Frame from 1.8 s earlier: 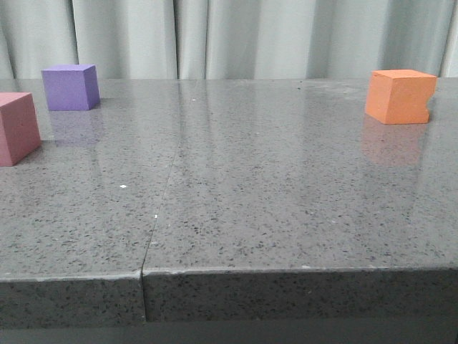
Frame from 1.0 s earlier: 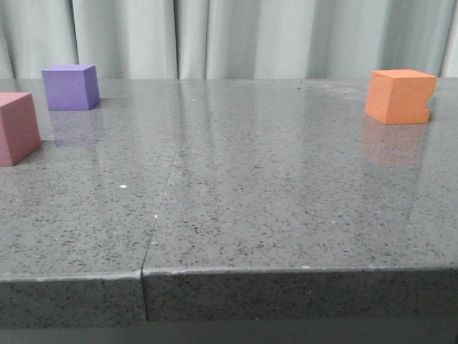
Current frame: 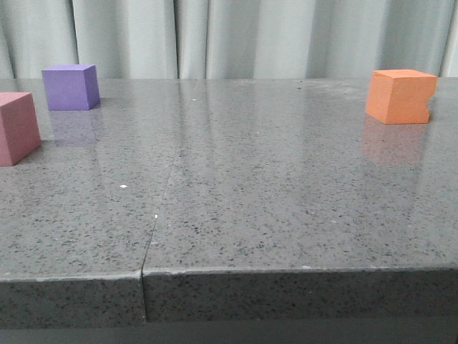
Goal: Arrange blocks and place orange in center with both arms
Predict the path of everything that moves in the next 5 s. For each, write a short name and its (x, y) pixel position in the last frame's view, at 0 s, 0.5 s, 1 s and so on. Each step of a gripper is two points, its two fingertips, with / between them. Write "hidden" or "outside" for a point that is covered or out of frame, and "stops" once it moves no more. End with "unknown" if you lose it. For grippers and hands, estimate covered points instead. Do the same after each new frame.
orange block: (401, 96) (401, 96) (401, 96) (401, 96) (401, 96) (401, 96) (401, 96) (402, 96) (362, 85) (301, 71) (246, 68)
robot's right gripper: outside outside outside outside outside (393, 45)/(444, 50) (381, 76)/(429, 82) (381, 90)/(422, 94) (378, 88)/(414, 93) (322, 52)/(357, 62) (216, 45)/(252, 61)

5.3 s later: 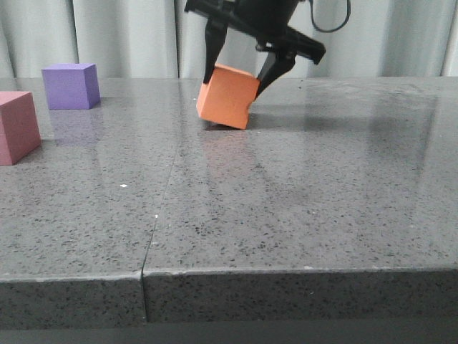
orange block: (228, 97) (224, 99) (219, 102) stops
robot's right gripper: (208, 86)/(243, 99) (203, 89)/(247, 105) (208, 40)/(255, 61) (263, 43)/(274, 46) (326, 17)/(326, 17) outside outside outside stops

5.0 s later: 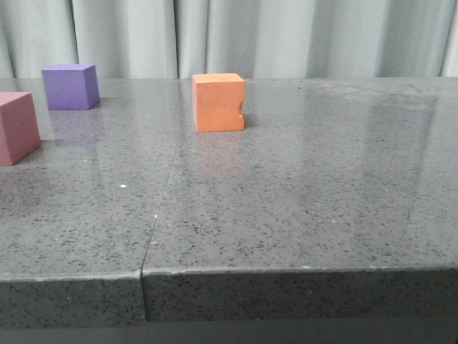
orange block: (219, 102) (219, 102) (219, 102) (219, 102) (219, 102) (219, 102) (219, 102) (181, 83) (133, 60) (79, 45) (37, 54)
robot's left gripper: outside outside outside outside (208, 43)/(228, 60) (212, 80)/(232, 98) (215, 83)/(228, 96) (209, 69)/(224, 80) (142, 27)/(169, 32) (69, 26)/(105, 35) (17, 33)/(57, 41)

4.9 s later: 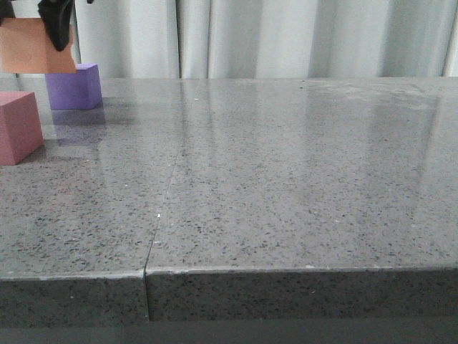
orange block: (37, 46) (37, 86) (40, 91) (43, 97) stops
robot's left gripper: (22, 30)/(61, 38) (21, 71)/(59, 77) (29, 76)/(65, 81) (27, 80)/(71, 86) (22, 70)/(70, 75) outside outside outside outside outside outside

